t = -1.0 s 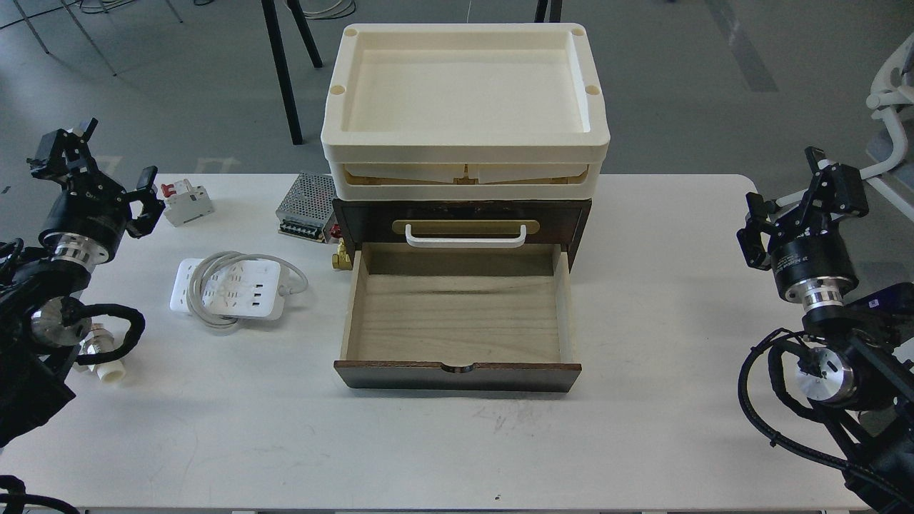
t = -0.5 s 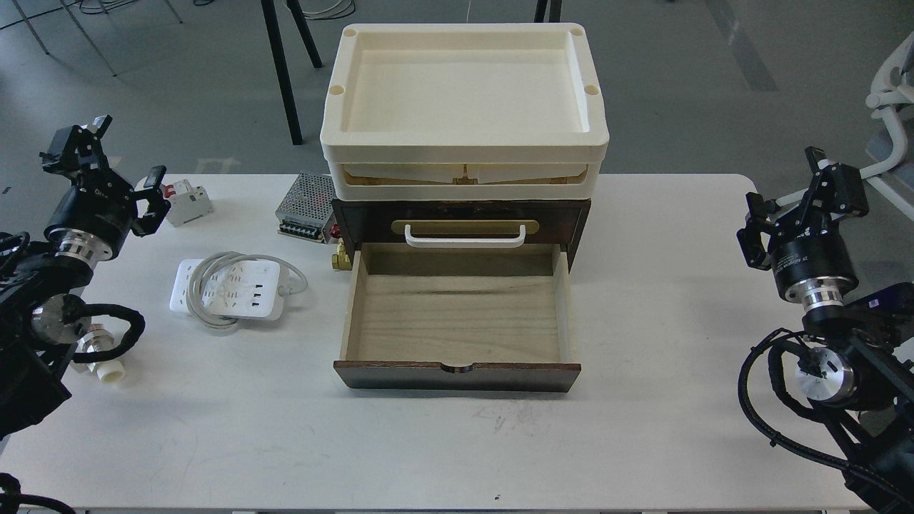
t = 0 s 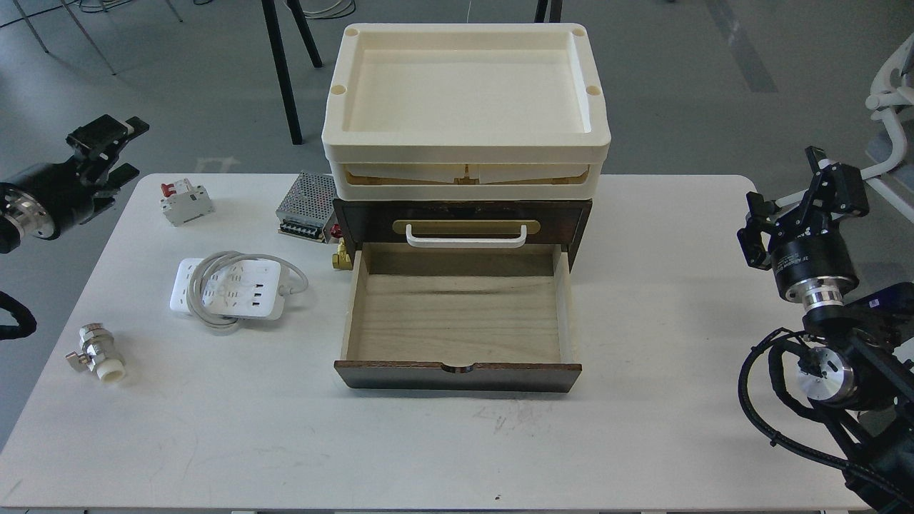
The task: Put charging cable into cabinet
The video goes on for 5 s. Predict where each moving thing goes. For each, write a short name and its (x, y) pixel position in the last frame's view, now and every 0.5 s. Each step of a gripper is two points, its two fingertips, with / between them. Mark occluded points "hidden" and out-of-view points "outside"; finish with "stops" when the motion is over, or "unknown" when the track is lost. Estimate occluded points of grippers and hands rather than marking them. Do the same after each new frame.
white power strip with coiled cable: (234, 288) (234, 288) (234, 288) (234, 287) (233, 284) (216, 266) (109, 195) hidden (216, 3) (278, 64) (390, 183)
robot's left gripper: (140, 128)/(139, 174) (160, 165)/(112, 168) (220, 241)/(173, 229) (232, 276)/(187, 266) (208, 270)/(196, 267) (188, 258)/(186, 258) (68, 196)/(67, 198) outside outside outside (369, 148)/(368, 148)

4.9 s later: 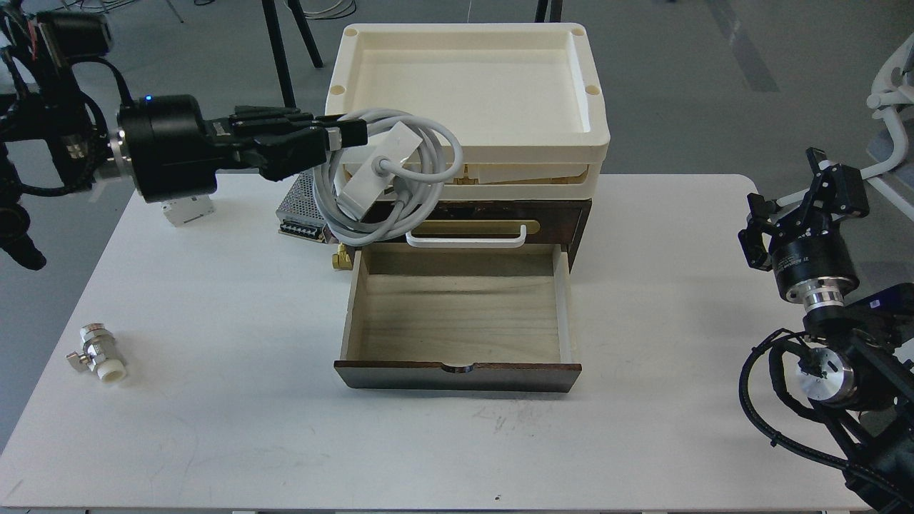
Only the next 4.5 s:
white power strip with coiled cable: (387, 173) (419, 274) (436, 302) (450, 311) (463, 320) stops
robot's left gripper: (363, 136)/(362, 136) (393, 214)/(392, 213) (429, 254)/(428, 253) (426, 260)/(424, 259) (455, 288)/(449, 286) (475, 300)/(451, 291) (478, 279)/(446, 274) (360, 226)/(336, 231) (131, 80)/(158, 138) (42, 97)/(105, 147)

